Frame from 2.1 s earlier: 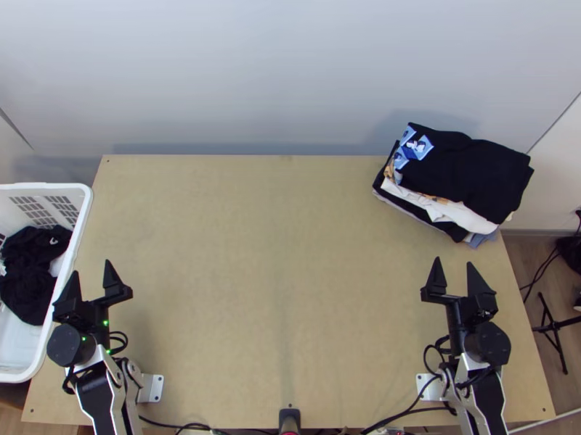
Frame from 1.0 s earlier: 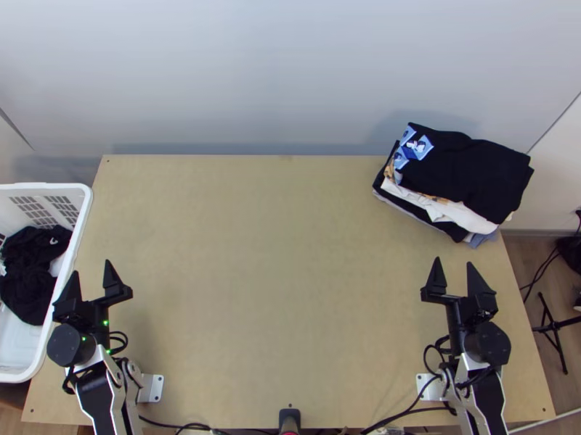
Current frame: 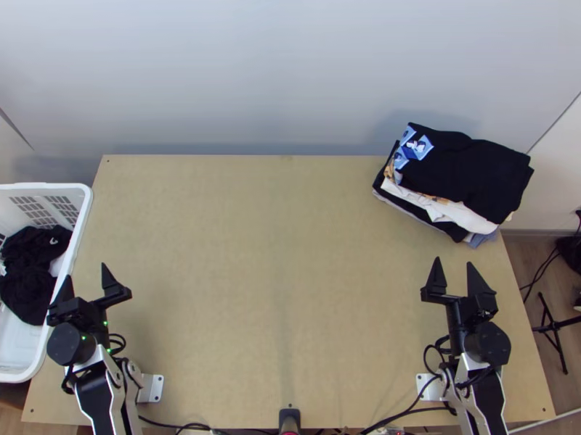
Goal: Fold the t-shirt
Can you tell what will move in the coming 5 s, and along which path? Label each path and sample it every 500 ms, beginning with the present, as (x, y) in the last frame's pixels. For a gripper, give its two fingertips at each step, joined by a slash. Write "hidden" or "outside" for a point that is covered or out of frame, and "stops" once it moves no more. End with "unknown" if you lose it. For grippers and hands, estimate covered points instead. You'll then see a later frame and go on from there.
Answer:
black t-shirt: (30, 272) (30, 272) (30, 272) (30, 272) (30, 272) (30, 272) (28, 267) (20, 242) (53, 214) (96, 185) (139, 191)
robot's left gripper: (71, 274)/(106, 263) (28, 256)/(71, 241) outside/(34, 243) (9, 276)/(35, 259) (15, 280)/(36, 263) (22, 279)/(43, 264) (20, 258)/(21, 258) outside outside (30, 99)/(30, 99) (33, 96)/(33, 96)

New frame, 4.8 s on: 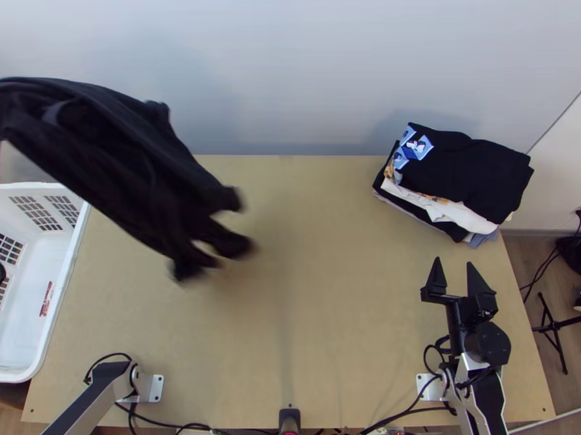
black t-shirt: (123, 168) (164, 226) (206, 284) (205, 293) (195, 290) stops
robot's left gripper: (10, 85)/(10, 85) (137, 175)/(137, 175) (134, 244)/(134, 244) (110, 243)/(110, 243) (90, 244)/(105, 238) (68, 231)/(92, 219) (67, 237)/(94, 224) (64, 258)/(93, 242) (68, 269)/(98, 251) (78, 271)/(108, 255) (84, 271)/(114, 257)
robot's right gripper: (434, 257)/(467, 262) (434, 257)/(467, 262) (434, 257)/(467, 262) (434, 257)/(467, 262) (434, 257)/(467, 262) (434, 257)/(467, 262) (434, 257)/(467, 262) (422, 259)/(454, 261) (407, 264)/(439, 261) (395, 263)/(431, 254) (328, 261)/(357, 264)

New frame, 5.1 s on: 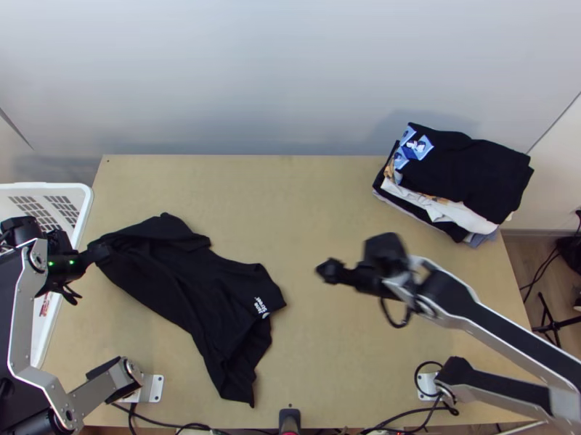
black t-shirt: (193, 289) (193, 289) (193, 289) (193, 289) (193, 289) (199, 289) (204, 288) (209, 288) (221, 284) (234, 279) (246, 275)
robot's left gripper: (85, 272)/(115, 258) (89, 275)/(118, 261) (91, 276)/(119, 262) (92, 275)/(120, 261) (92, 275)/(120, 260) (92, 275)/(120, 260) (90, 272)/(118, 258) (86, 265)/(114, 251) (98, 252)/(126, 238) (158, 225)/(186, 218) (190, 218)/(216, 217)
robot's right gripper: (312, 270)/(340, 277) (261, 326)/(292, 339) (234, 336)/(261, 343) (224, 335)/(239, 338) (224, 336)/(240, 340) (226, 338)/(241, 341) (248, 316)/(248, 316) (309, 254)/(309, 254) (356, 223)/(357, 223) (358, 220)/(358, 221) (358, 217)/(358, 217)

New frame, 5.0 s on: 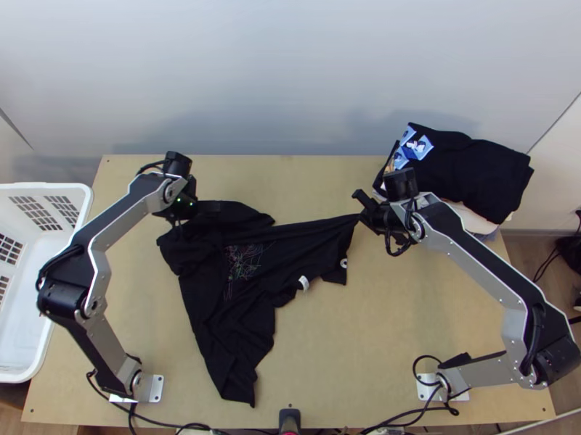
black t-shirt: (246, 275) (251, 261) (263, 240) (272, 244) (275, 256) stops
robot's left gripper: (190, 218)/(216, 217) (197, 191)/(197, 191) (153, 128)/(153, 128) (167, 216)/(167, 216) (172, 264)/(193, 266) (183, 222)/(204, 221) (217, 208)/(226, 210) (227, 208)/(239, 212) (220, 213)/(233, 211) (227, 217)/(229, 216) (235, 214)/(247, 212)
robot's right gripper: (358, 217)/(358, 217) (361, 202)/(361, 202) (375, 163)/(375, 163) (379, 171)/(379, 171) (381, 173)/(381, 173) (377, 178)/(378, 178) (373, 181)/(373, 181) (373, 181)/(373, 181) (374, 183)/(374, 183) (371, 187)/(371, 187) (370, 190)/(370, 190)

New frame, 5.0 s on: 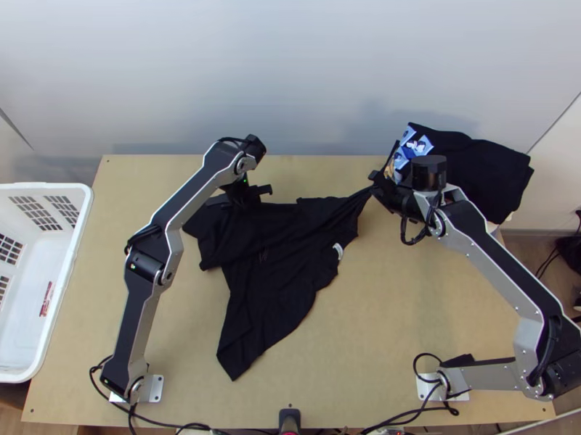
black t-shirt: (273, 257) (273, 257) (273, 257) (276, 251) (285, 234) (280, 184) (255, 146) (271, 143) (302, 220) (297, 268) (305, 246)
robot's left gripper: (235, 214)/(247, 212) (234, 209)/(247, 206) (231, 215)/(245, 213) (232, 209)/(232, 209) (175, 160)/(175, 160) (76, 92)/(76, 92) outside outside outside outside outside
robot's right gripper: (370, 190)/(370, 190) (369, 190)/(369, 190) (368, 190)/(368, 190) (370, 189)/(371, 189) (390, 158)/(390, 158) (423, 99)/(424, 99) (459, 62)/(459, 62) (556, 33)/(556, 34) outside outside outside

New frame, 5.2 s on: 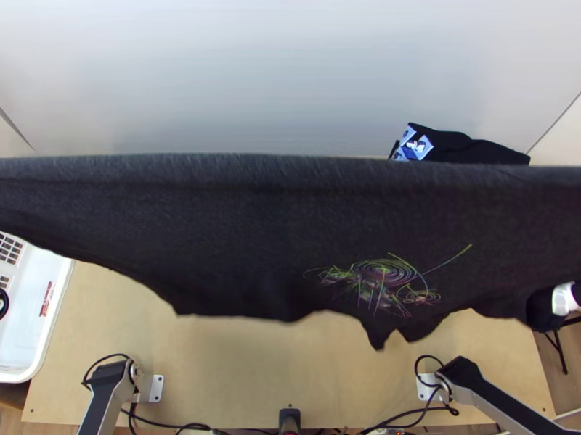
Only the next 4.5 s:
black t-shirt: (309, 237) (315, 291) (304, 308) (269, 302) (253, 287) (255, 266) (258, 245) (256, 232) stops
robot's left gripper: outside outside outside (36, 200)/(36, 200) (91, 172)/(91, 172) (112, 155)/(112, 155) (115, 150)/(115, 150) (114, 144)/(114, 144) (103, 143)/(117, 136) (92, 143)/(118, 129)
robot's right gripper: outside outside outside (437, 194)/(437, 194) (385, 166)/(385, 167) (389, 139)/(389, 139) (378, 120)/(378, 120) (367, 110)/(367, 111) (361, 98)/(375, 104) (368, 87)/(397, 100)

